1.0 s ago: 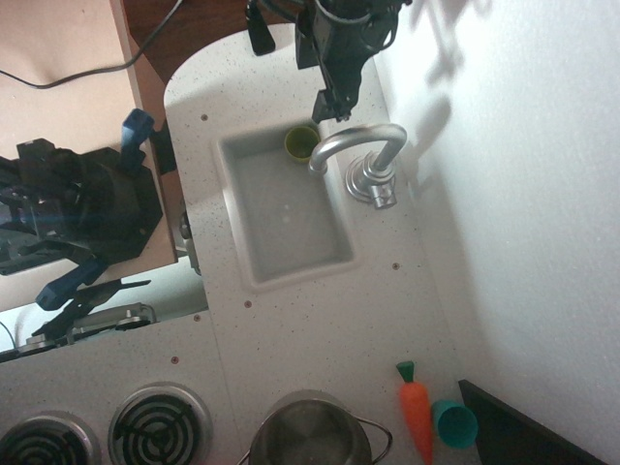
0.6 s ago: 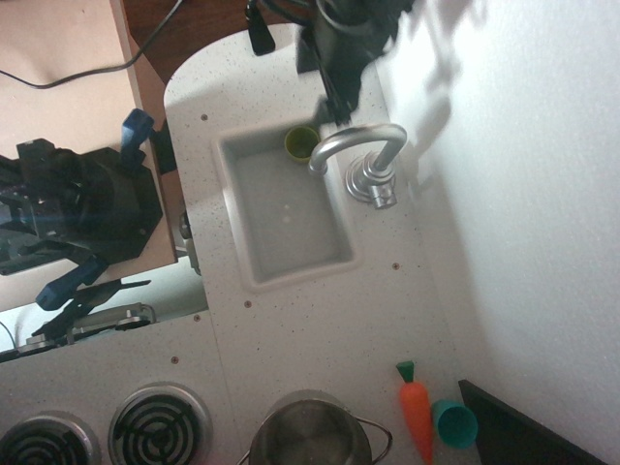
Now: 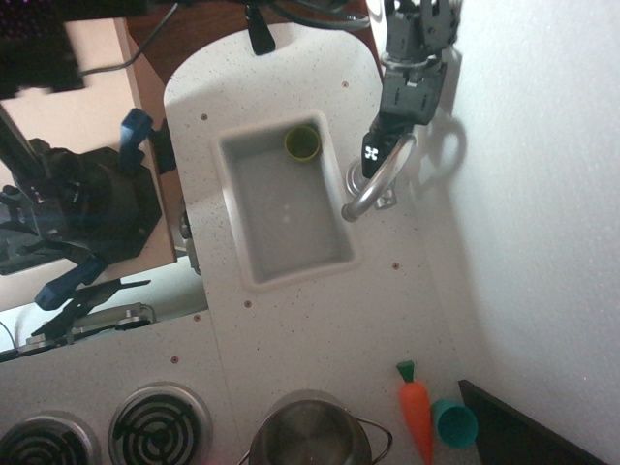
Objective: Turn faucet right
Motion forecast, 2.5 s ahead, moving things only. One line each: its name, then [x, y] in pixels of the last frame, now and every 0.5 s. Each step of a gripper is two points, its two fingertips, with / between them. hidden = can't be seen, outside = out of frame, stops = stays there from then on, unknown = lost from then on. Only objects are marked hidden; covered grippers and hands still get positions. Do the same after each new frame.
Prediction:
black robot gripper: [368, 176]/[382, 174] [366, 171]/[401, 181] [372, 174]/[393, 171] [324, 188]/[337, 182] [328, 196]/[340, 189] [347, 176]/[359, 170]

